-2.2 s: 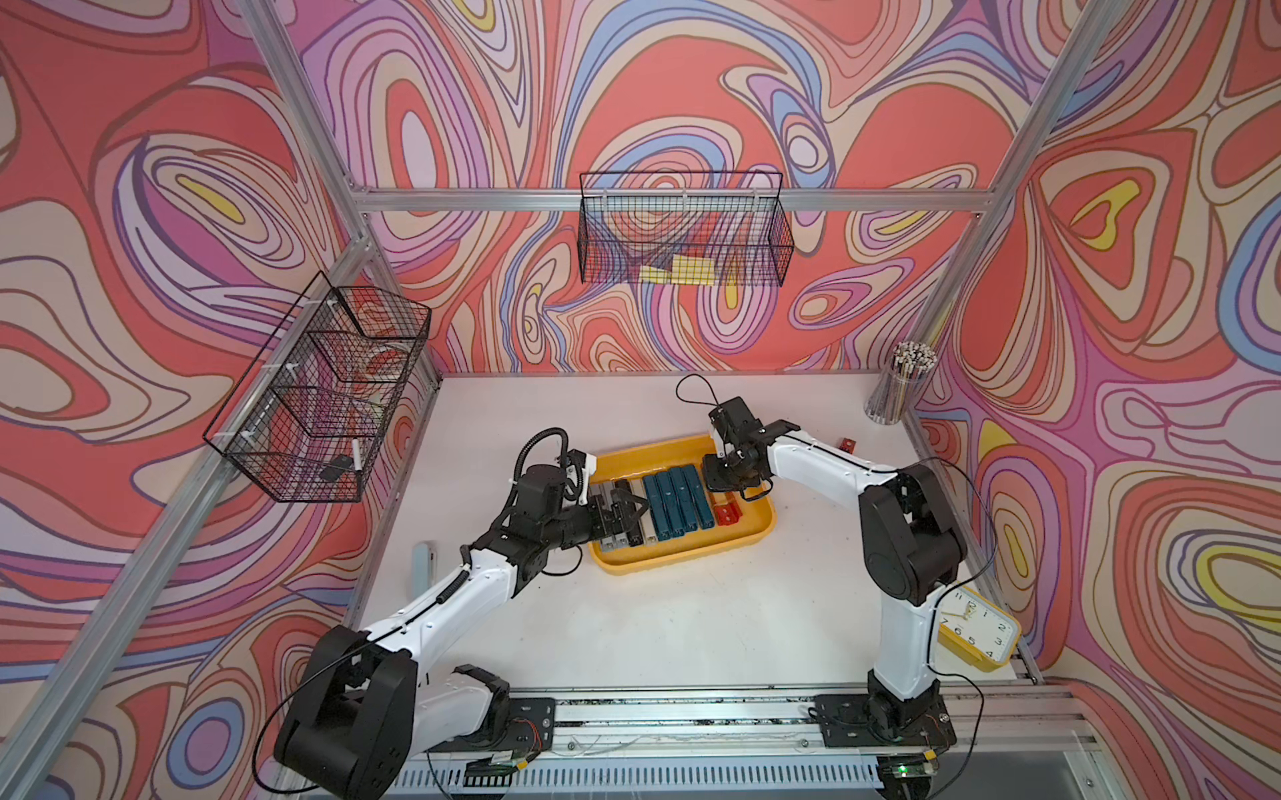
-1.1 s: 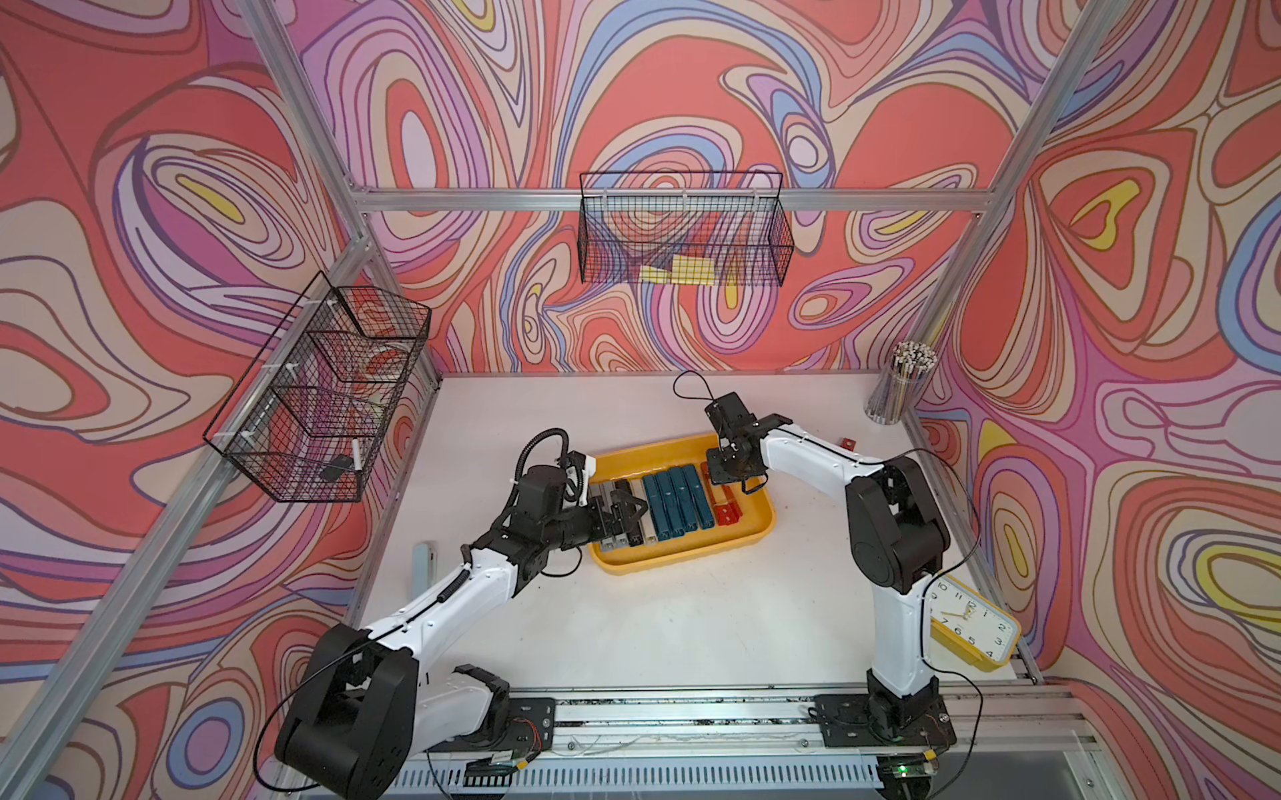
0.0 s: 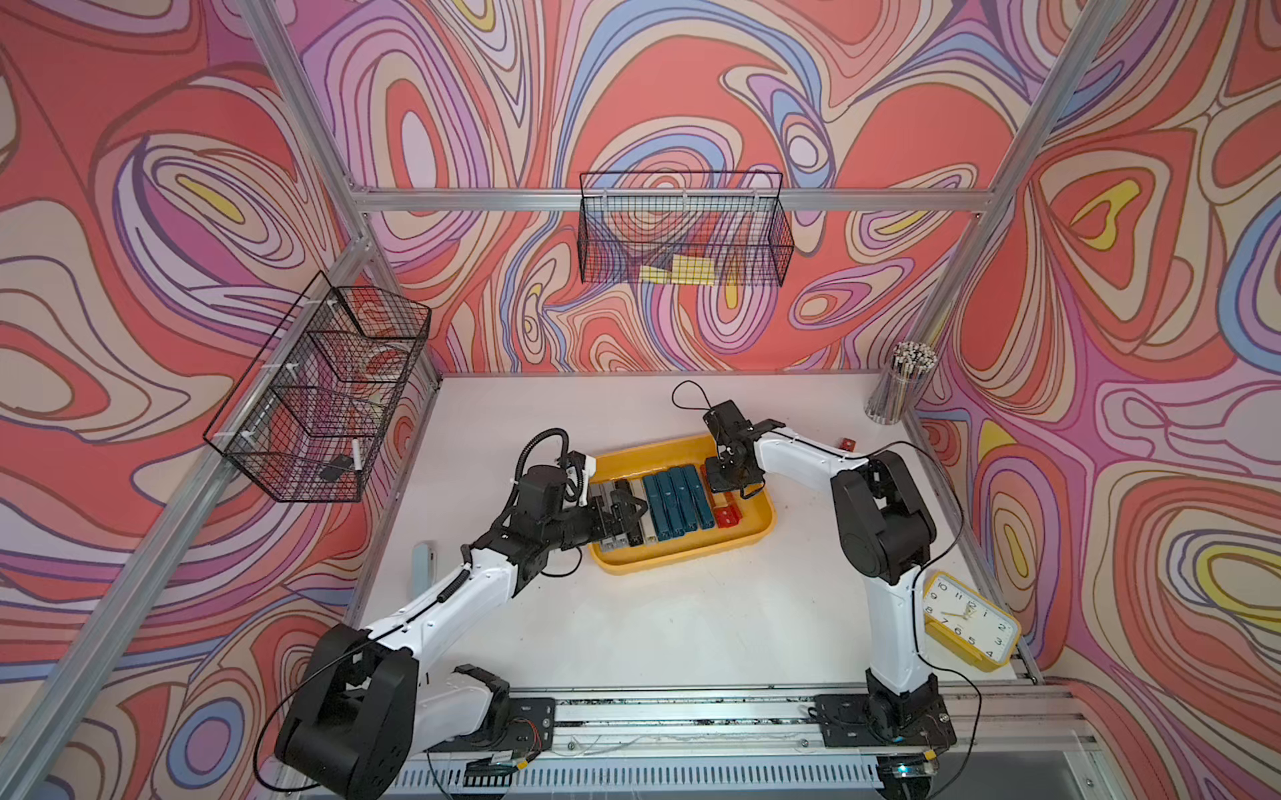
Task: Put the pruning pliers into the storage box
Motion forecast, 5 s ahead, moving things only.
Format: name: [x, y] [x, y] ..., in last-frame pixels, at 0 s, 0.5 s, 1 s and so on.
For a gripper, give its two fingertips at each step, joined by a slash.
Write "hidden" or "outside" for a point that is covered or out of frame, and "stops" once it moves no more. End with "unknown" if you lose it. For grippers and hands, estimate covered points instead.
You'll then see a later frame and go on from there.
robot's right gripper: [724, 482]/[725, 482] [720, 483]/[720, 483] [722, 487]/[722, 487] [725, 481]/[728, 481] [774, 440]/[781, 440] [831, 443]/[838, 445] [840, 457]/[845, 458] stops

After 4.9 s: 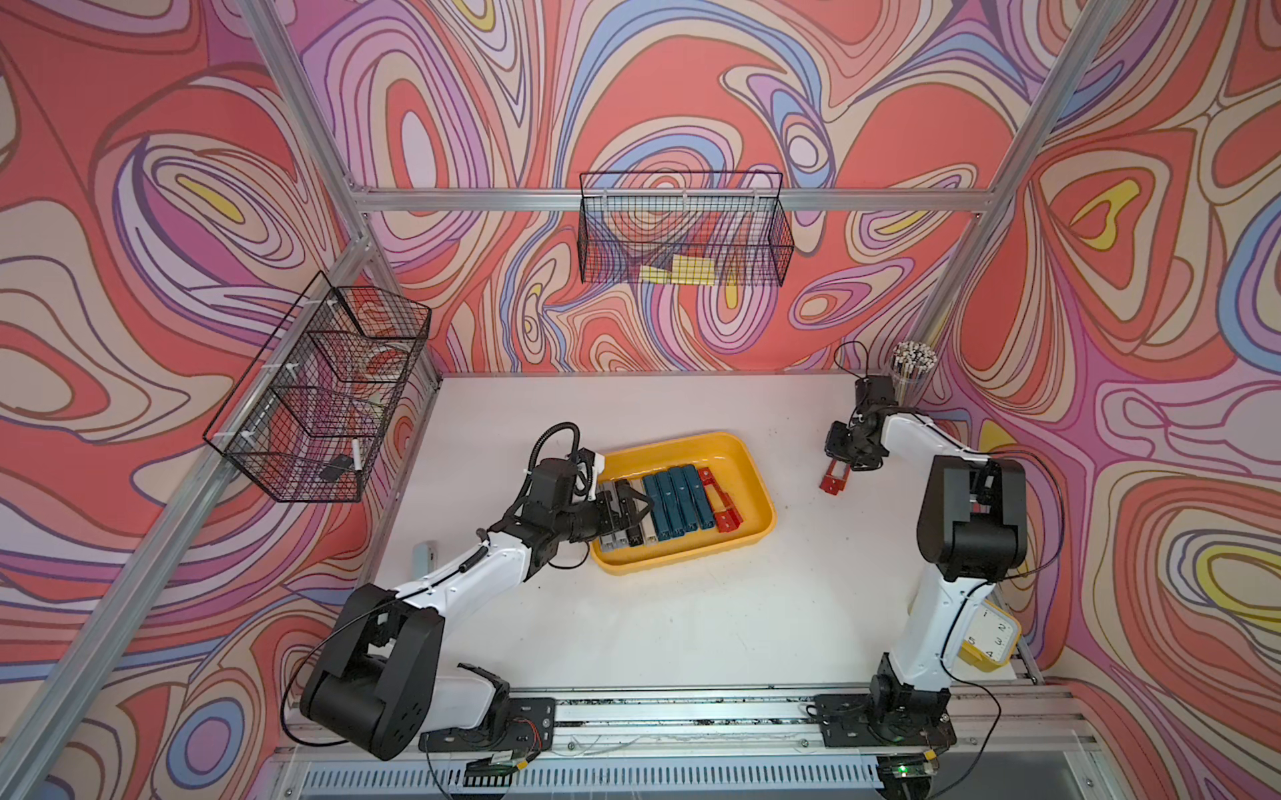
red pruning pliers: [839, 468] [839, 468] [839, 464] [842, 465] [836, 464] [825, 462] [810, 460] [787, 458] [767, 454] [752, 462] [737, 470]
robot's right gripper: [835, 453]/[841, 456] [832, 460]/[836, 461] [831, 460]/[835, 462] [830, 461]/[836, 462] [833, 463]/[835, 463] [823, 464]/[824, 464] [799, 458]/[800, 459] [777, 458]/[777, 458] [755, 453]/[756, 453] [736, 456]/[737, 456] [725, 471]/[726, 471]

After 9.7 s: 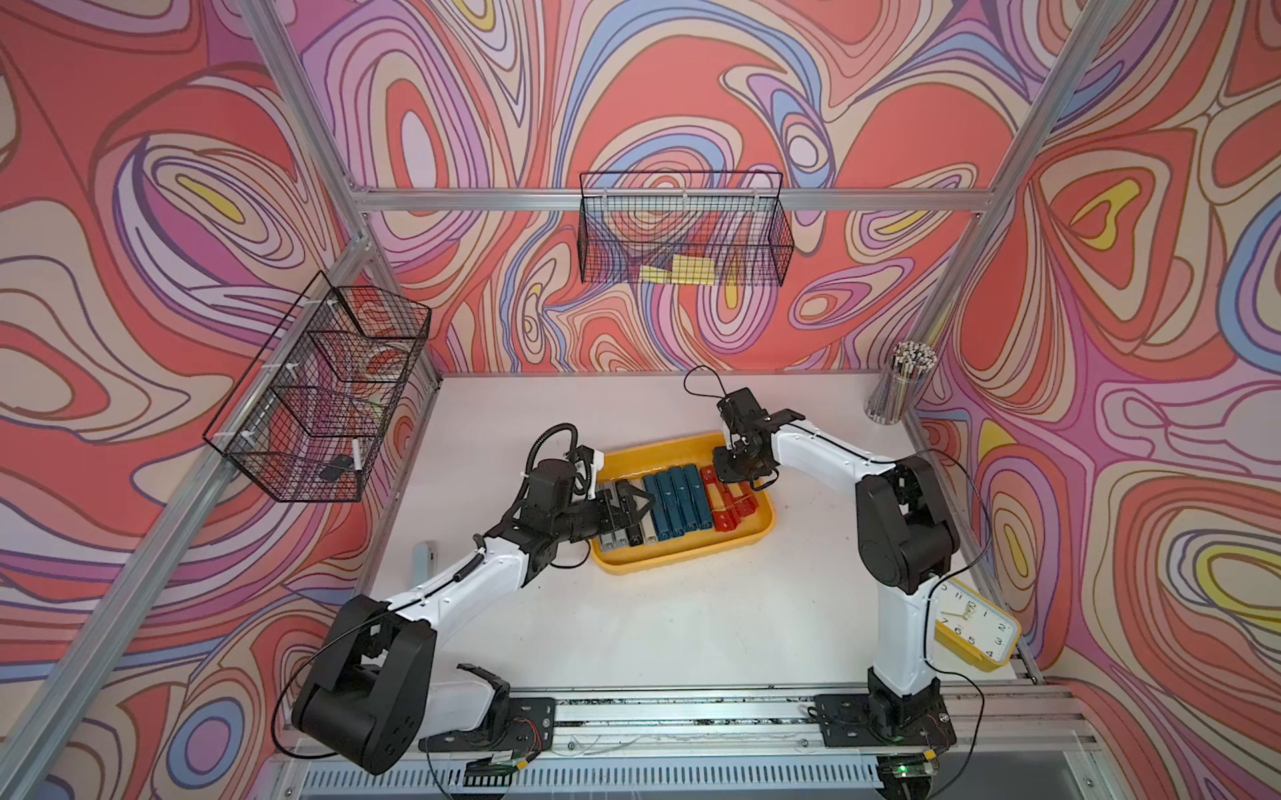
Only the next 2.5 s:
robot's left gripper: [622, 513]/[654, 500] [606, 494]/[646, 488] [545, 490]/[596, 487] [516, 507]/[570, 509] [511, 512]/[559, 522] [500, 499]/[549, 502]
robot's right gripper: [723, 475]/[732, 474] [720, 458]/[744, 456] [732, 469]/[779, 465] [790, 482]/[838, 488] [810, 477]/[860, 481] [812, 477]/[860, 479]

